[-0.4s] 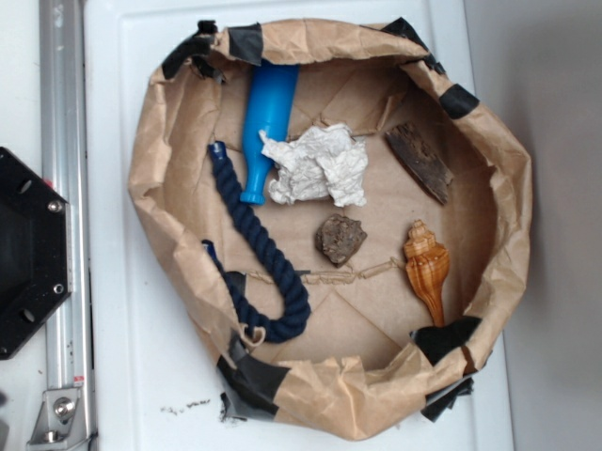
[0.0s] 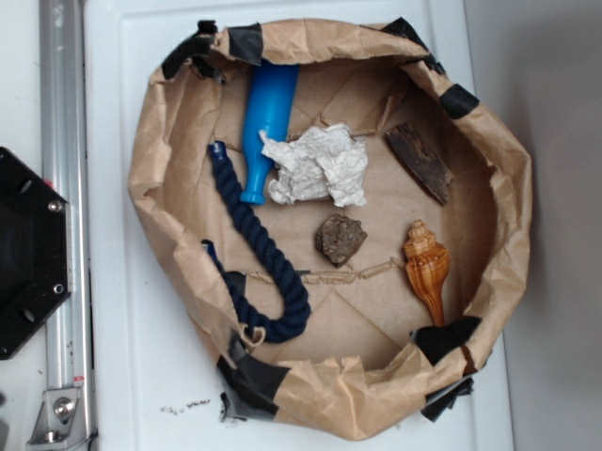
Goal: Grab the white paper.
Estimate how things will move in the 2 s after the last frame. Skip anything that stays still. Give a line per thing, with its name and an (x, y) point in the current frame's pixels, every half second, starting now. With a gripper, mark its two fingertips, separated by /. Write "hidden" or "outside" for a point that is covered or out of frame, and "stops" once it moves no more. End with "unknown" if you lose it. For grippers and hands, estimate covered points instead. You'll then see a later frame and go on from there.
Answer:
robot's right gripper: outside (206, 117)/(215, 235) (302, 145)/(295, 235) (345, 148)/(340, 210) (340, 129)/(338, 172)

